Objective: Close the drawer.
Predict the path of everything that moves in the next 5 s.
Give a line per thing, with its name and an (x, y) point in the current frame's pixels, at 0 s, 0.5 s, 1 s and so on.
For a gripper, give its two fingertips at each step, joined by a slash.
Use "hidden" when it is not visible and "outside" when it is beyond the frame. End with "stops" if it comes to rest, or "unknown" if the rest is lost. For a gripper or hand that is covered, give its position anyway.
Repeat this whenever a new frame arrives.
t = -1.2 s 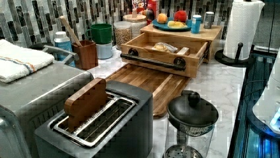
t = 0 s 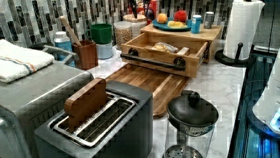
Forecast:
wooden drawer with black handle: (164, 53) (164, 53) (164, 53) (164, 53) (164, 53) (165, 53) (168, 50) (173, 46) (177, 42) (179, 40) (179, 40)
black robot gripper: (136, 18)/(145, 16) (119, 20)/(138, 19) (124, 46)/(136, 44) (135, 73)/(137, 71) (141, 77)/(143, 75) (144, 70)/(146, 69) (150, 65)/(152, 64) (157, 59)/(158, 58) (162, 54)/(164, 53) (165, 52)/(167, 50) (166, 52)/(167, 50)

